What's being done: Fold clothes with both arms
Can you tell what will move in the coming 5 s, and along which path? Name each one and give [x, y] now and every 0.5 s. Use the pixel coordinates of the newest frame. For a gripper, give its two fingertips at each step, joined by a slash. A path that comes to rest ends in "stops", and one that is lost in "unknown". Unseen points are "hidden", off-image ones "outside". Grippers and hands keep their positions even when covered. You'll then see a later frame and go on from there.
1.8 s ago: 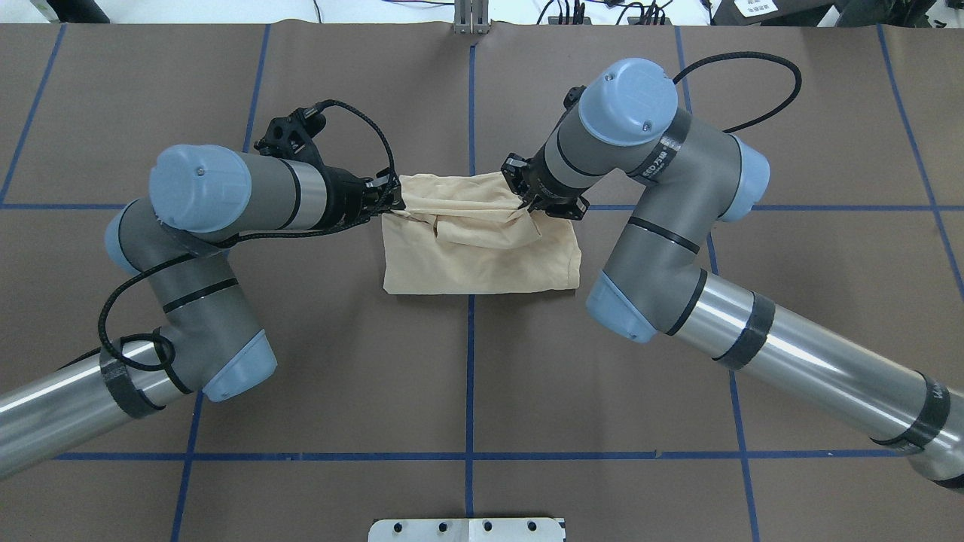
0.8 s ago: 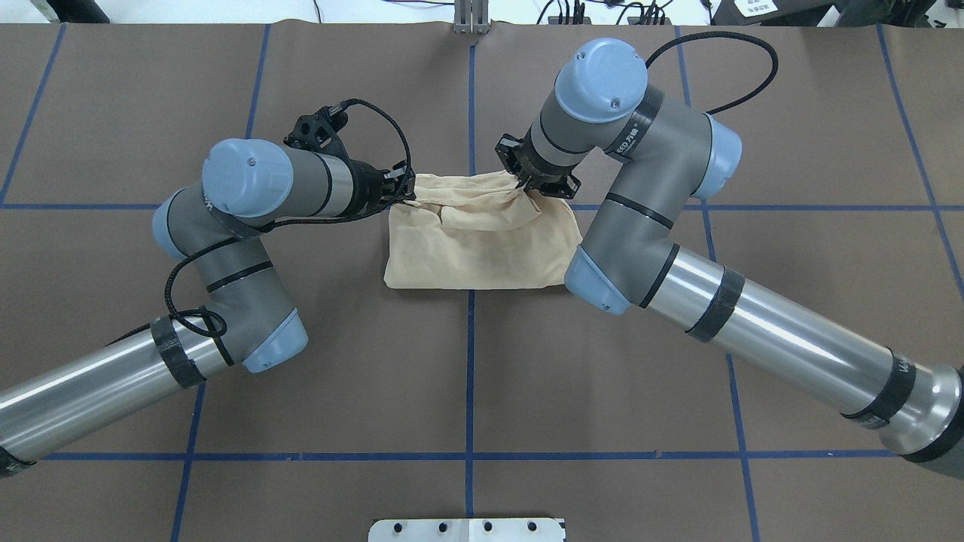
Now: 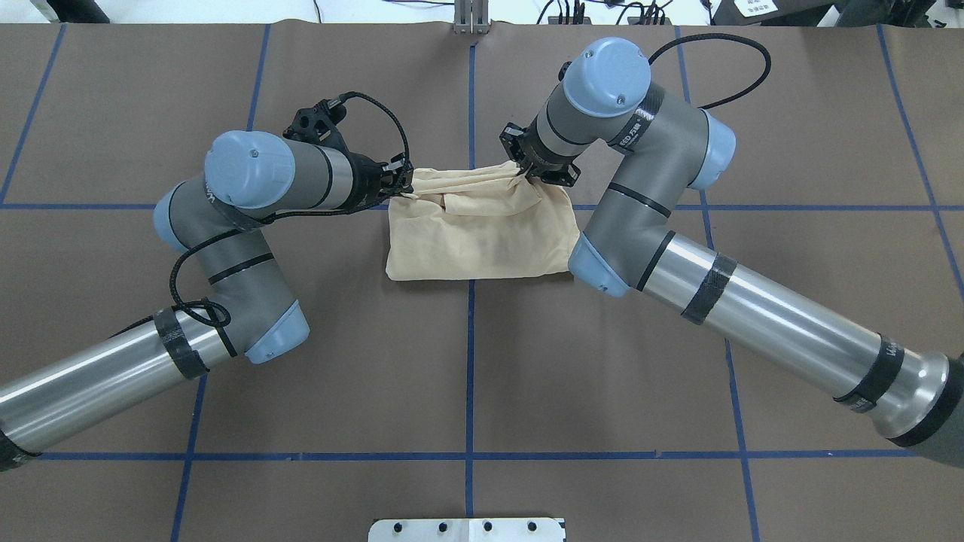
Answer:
robot's left gripper: [406, 188]/[409, 187] [413, 184]/[417, 181] [381, 182]/[419, 154] [333, 180]/[376, 153] [302, 192]/[345, 167] [290, 198]/[333, 174] [286, 200]/[329, 176] [286, 201]/[328, 177] [287, 198]/[330, 173] stops
robot's right gripper: [524, 172]/[527, 174] [517, 166]/[521, 170] [500, 140]/[540, 167] [471, 174]/[521, 200] [464, 221]/[518, 223] [462, 223]/[515, 221] [457, 214]/[509, 211] [456, 184]/[506, 182] [456, 142]/[507, 139] [451, 135]/[504, 132] [463, 175]/[516, 171]

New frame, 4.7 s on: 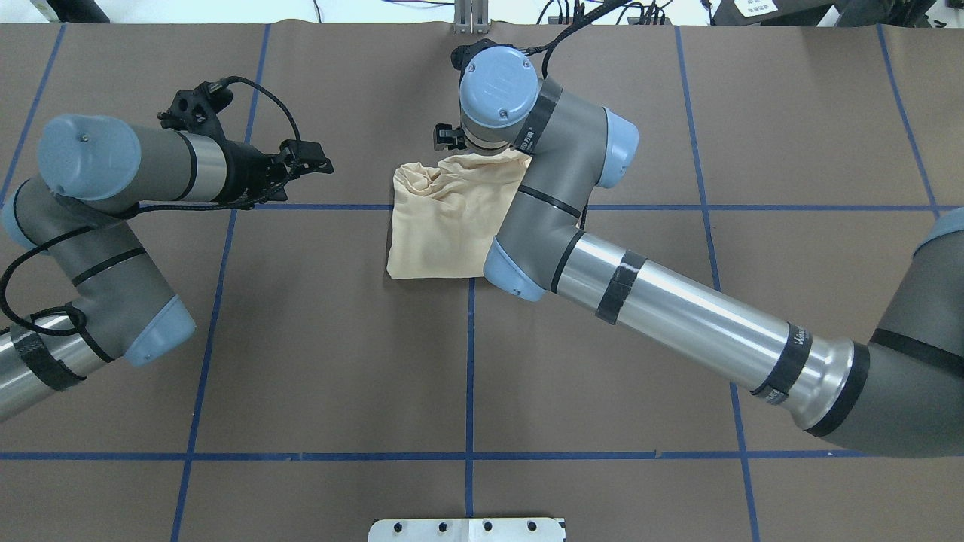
robot's left gripper: [287, 192]/[330, 168] [288, 193]/[331, 168] [287, 192]/[329, 168] [285, 191]/[328, 166] [283, 187]/[325, 161] [231, 174]/[277, 156] [145, 160]/[194, 145] [78, 146]/[129, 130] outside/[20, 115] outside outside
robot's right gripper: [457, 149]/[510, 146] [465, 187]/[518, 182] [469, 180]/[520, 175] [466, 152]/[516, 149] [467, 133]/[516, 130] [507, 104]/[561, 101] [583, 105]/[640, 102] [682, 121]/[741, 120] [793, 130]/[854, 125] [930, 162]/outside outside

